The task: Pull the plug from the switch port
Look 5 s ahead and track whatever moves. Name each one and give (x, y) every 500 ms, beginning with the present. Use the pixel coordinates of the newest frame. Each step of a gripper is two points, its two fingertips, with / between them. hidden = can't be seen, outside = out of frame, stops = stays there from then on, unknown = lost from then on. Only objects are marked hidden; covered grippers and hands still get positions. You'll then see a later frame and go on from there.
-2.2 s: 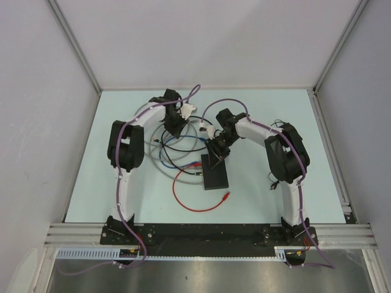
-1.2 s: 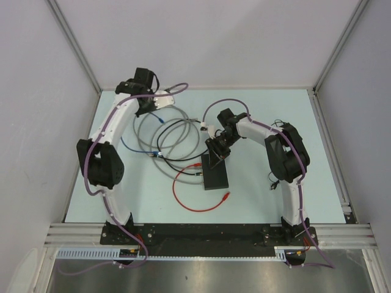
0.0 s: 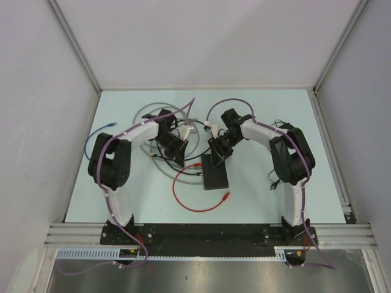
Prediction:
robot's left gripper: (184, 166)/(184, 166) (188, 165)/(190, 166) (197, 163)/(200, 164) (199, 164)/(201, 164) (200, 164)/(201, 164) (200, 164)/(200, 164) (200, 164)/(200, 164) (199, 164)/(200, 165) (199, 164)/(199, 164) (193, 161)/(193, 161) (185, 152)/(189, 155)

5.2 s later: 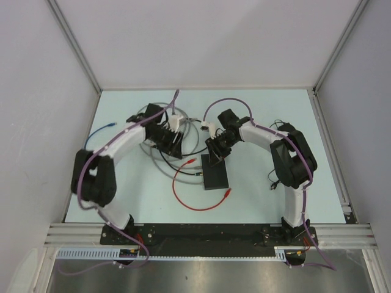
red ethernet cable: (202, 184) (202, 184) (202, 184) (202, 184) (188, 191) (152, 188) (122, 161) (114, 139) stops
robot's left gripper: (174, 154)/(181, 158) (166, 175)/(174, 178) (170, 178)/(177, 180) (170, 183)/(177, 186) (171, 184)/(171, 184) (138, 176)/(138, 176) (104, 138)/(104, 138) (97, 113)/(104, 120) (153, 130)/(161, 135) (172, 121)/(181, 124) (183, 145)/(189, 146)
robot's right gripper: (210, 166)/(213, 164) (210, 165)/(213, 163) (210, 164)/(213, 162) (210, 163)/(213, 161) (210, 163)/(213, 161) (210, 163)/(213, 161) (211, 163)/(214, 161) (218, 159)/(221, 157) (225, 154)/(229, 151) (210, 153)/(213, 150) (215, 162)/(217, 161)

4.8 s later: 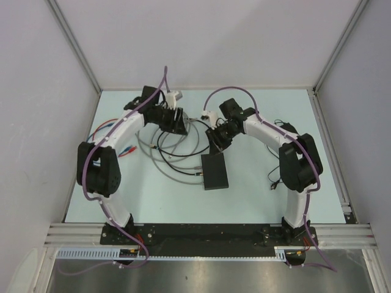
robot's left gripper: (180, 132)/(187, 133) (189, 153)/(195, 154) (191, 160)/(195, 161) (197, 164)/(201, 165) (199, 166)/(202, 167) (202, 166)/(202, 166) (201, 166)/(203, 166) (200, 168)/(203, 168) (201, 168)/(204, 169) (204, 170)/(204, 170) (204, 170)/(204, 170)
robot's right gripper: (210, 155)/(213, 153) (214, 168)/(216, 166) (213, 168)/(214, 167) (215, 170)/(215, 170) stops

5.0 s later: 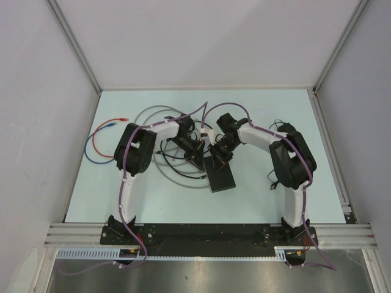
robot's left gripper: (204, 170)/(204, 170) (202, 174)/(202, 174) (187, 155)/(189, 155) (169, 136)/(174, 139) (156, 155)/(162, 157) (193, 172)/(196, 175) (201, 171)/(204, 173) (206, 157)/(209, 158) (202, 168)/(205, 168) (209, 173)/(212, 173) (211, 173)/(212, 173)
robot's right gripper: (215, 171)/(215, 171) (215, 171)/(215, 171) (215, 170)/(215, 170) (215, 170)/(215, 170) (214, 169)/(214, 169) (218, 167)/(218, 167) (229, 163)/(229, 163) (229, 165)/(229, 165) (227, 172)/(227, 172) stops

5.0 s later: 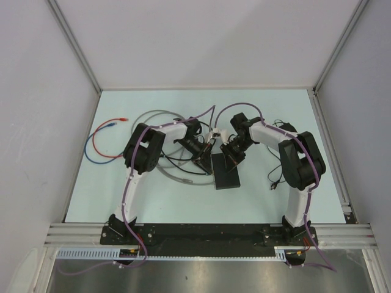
black ethernet cable: (186, 148) (186, 148) (186, 148) (186, 148) (185, 149) (183, 148) (181, 148) (181, 148) (181, 148) (178, 152) (177, 153)
black network switch: (226, 171) (226, 171) (226, 171) (223, 172) (220, 172) (215, 171) (211, 171) (211, 171) (211, 171) (206, 174) (207, 174)
robot's left gripper: (211, 173)/(212, 173) (210, 173)/(211, 173) (210, 172)/(211, 172) (207, 174)/(208, 173) (205, 175)/(206, 175) (199, 174)/(200, 173) (193, 172)/(196, 172) (195, 173)/(197, 173) (197, 173)/(197, 173) (185, 176)/(185, 176) (185, 172)/(185, 172)
robot's right gripper: (227, 171)/(227, 171) (227, 171)/(227, 171) (226, 171)/(226, 171) (226, 171)/(226, 171) (225, 171)/(225, 171) (224, 171)/(224, 171) (221, 172)/(221, 172) (215, 173)/(215, 173) (214, 174)/(214, 174) (214, 174)/(214, 174) (214, 171)/(214, 170)

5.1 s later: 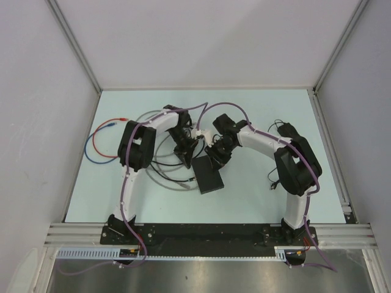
black network switch: (208, 174) (215, 176) (215, 176) (215, 177) (217, 177) (217, 178) (217, 179) (215, 179) (212, 178) (209, 178) (212, 175)
robot's left gripper: (190, 168)/(190, 168) (196, 162)/(199, 163) (195, 173)/(198, 173) (198, 179)/(201, 178) (200, 180)/(202, 179) (202, 181)/(203, 180) (200, 181)/(201, 181) (198, 182)/(199, 182) (195, 179)/(196, 179) (192, 181)/(192, 181) (197, 176)/(197, 176)
robot's right gripper: (214, 171)/(215, 170) (212, 172)/(215, 169) (215, 173)/(215, 173) (213, 174)/(213, 174) (214, 176)/(214, 176) (215, 177)/(215, 177) (215, 177)/(215, 177) (213, 178)/(213, 178) (214, 178)/(214, 178) (214, 179)/(214, 179) (218, 166)/(220, 165)

